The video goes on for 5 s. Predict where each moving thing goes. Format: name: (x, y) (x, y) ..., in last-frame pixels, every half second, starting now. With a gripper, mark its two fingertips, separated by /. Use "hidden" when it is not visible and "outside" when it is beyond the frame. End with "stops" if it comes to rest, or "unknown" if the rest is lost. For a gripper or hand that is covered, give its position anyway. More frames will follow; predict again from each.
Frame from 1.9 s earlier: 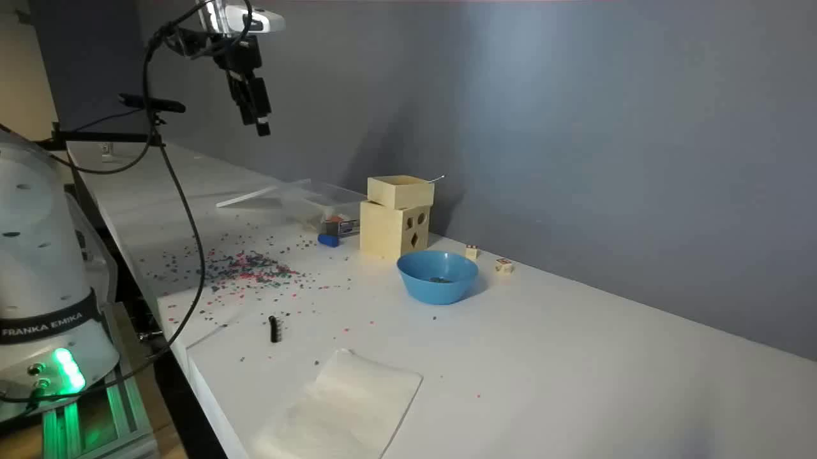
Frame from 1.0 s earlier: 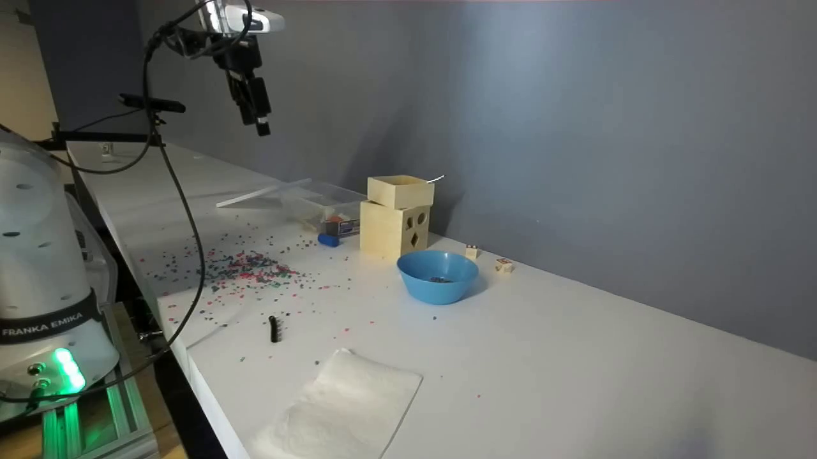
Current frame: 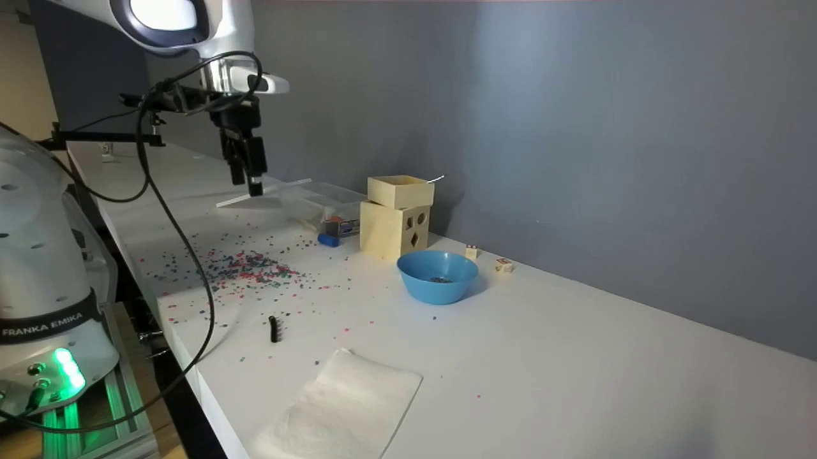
gripper: (257, 195)/(241, 185) (226, 256)/(230, 234) (202, 292)/(228, 267) (208, 284)/(235, 264) (252, 330)/(254, 304) (264, 383)/(259, 340) (272, 391)/(242, 358) (296, 374)/(252, 352) (329, 339)/(271, 329) (320, 377)/(260, 364) (322, 375)/(262, 362)

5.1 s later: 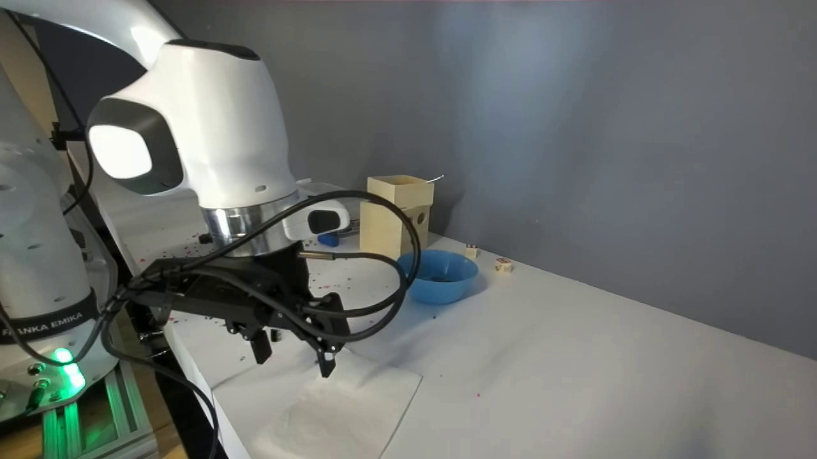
white paper towel: (340, 413) (340, 413) (340, 413) (340, 413) (340, 413) (341, 415) (319, 412) (298, 408) (288, 392) (284, 369) (284, 365)
gripper: (324, 373)/(265, 361) (333, 366)/(280, 355) (342, 367)/(291, 359) (339, 393)/(291, 375) (361, 390)/(311, 375) (364, 400)/(318, 390) (348, 415)/(331, 409) (321, 413)/(321, 413) (322, 384)/(322, 384) (305, 356)/(305, 356) (304, 356)/(304, 356)

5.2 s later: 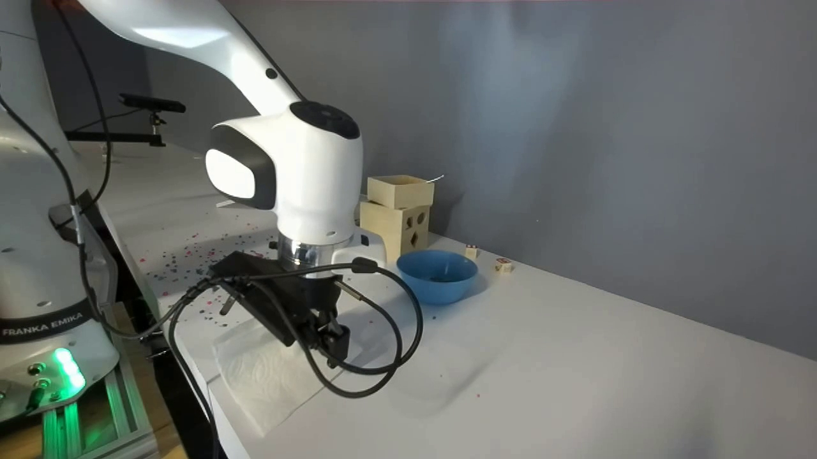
white paper towel: (285, 365) (306, 384) (332, 411) (332, 411) (332, 411) (333, 411) (334, 409) (331, 406) (322, 404) (300, 395) (263, 379)
gripper: (306, 356)/(306, 356) (324, 357)/(311, 344) (332, 372)/(298, 337) (349, 396)/(311, 356) (351, 421)/(317, 378) (356, 428)/(327, 391) (353, 417)/(342, 403) (339, 396)/(338, 395) (317, 387)/(316, 386) (307, 391)/(306, 391) (262, 375)/(262, 374)

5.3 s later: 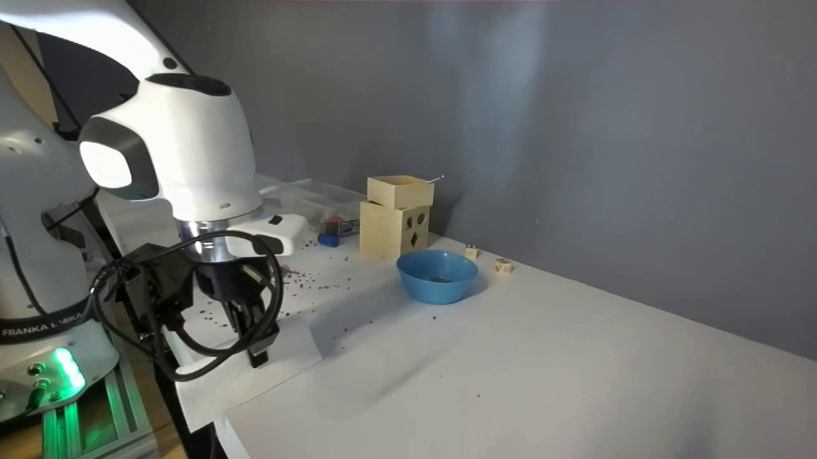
white paper towel: (244, 370) (257, 361) (267, 344) (272, 334) (278, 325) (286, 309) (305, 306) (329, 310) (353, 314) (355, 336) (319, 314)
gripper: (258, 363)/(257, 362) (271, 358)/(270, 357) (280, 334)/(280, 334) (284, 326)/(283, 326) (286, 320)/(286, 319) (296, 298)/(296, 298) (299, 296)/(299, 296) (311, 293)/(310, 292) (360, 298)/(359, 298) (368, 336)/(367, 336) (322, 313)/(321, 312)

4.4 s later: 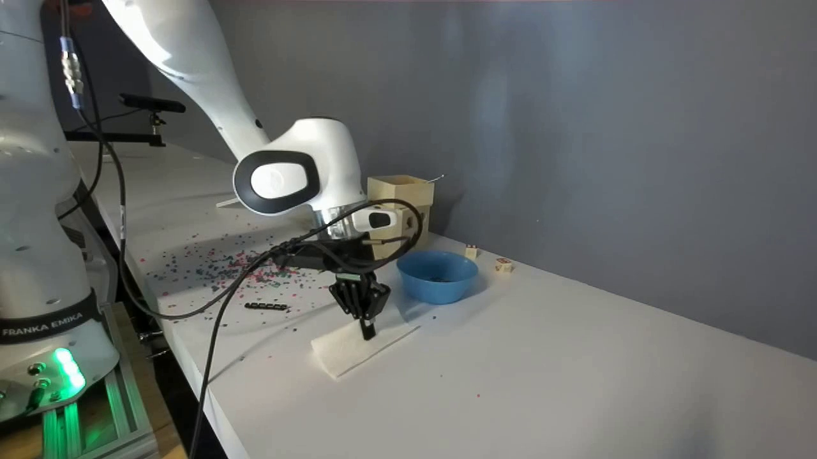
white paper towel: (363, 340) (326, 319) (291, 291) (280, 279) (294, 285) (294, 302) (258, 343) (239, 349) (262, 337) (260, 329) (250, 331)
small black ridged stick: (266, 306) (265, 305) (258, 297) (253, 295) (253, 295) (253, 295) hidden hidden (253, 295) stops
gripper: (369, 336)/(368, 335) (333, 319)/(332, 319) (300, 287)/(300, 287) (284, 275)/(284, 275) (303, 278)/(302, 277) (307, 292)/(307, 291) (267, 337)/(267, 337) (247, 346)/(247, 345) (269, 333)/(269, 333) (286, 318)/(286, 318) (258, 322)/(258, 322)

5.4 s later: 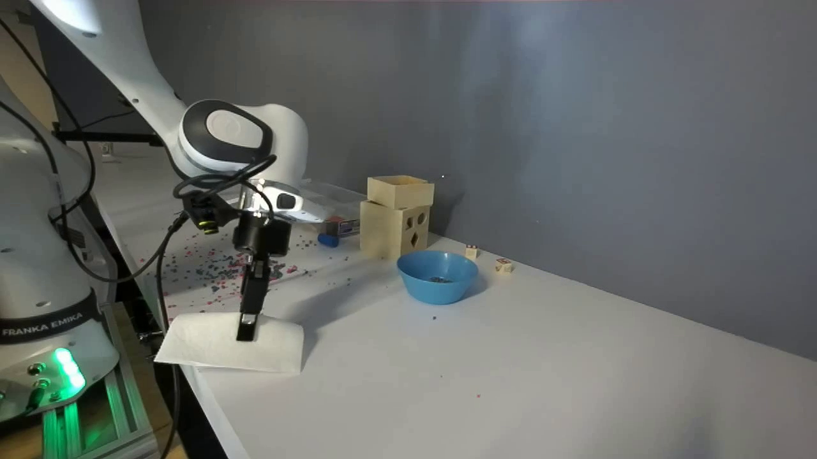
white paper towel: (232, 342) (249, 349) (257, 318) (263, 288) (249, 297) (233, 299) (236, 294) (249, 289) (249, 304) (256, 310) (262, 307)
gripper: (247, 338)/(247, 338) (259, 355)/(259, 355) (281, 297)/(281, 297) (273, 284)/(273, 284) (260, 297)/(260, 297) (240, 293)/(241, 293) (245, 290)/(245, 290) (255, 285)/(256, 285) (258, 301)/(258, 301) (265, 310)/(265, 310) (275, 304)/(276, 304)

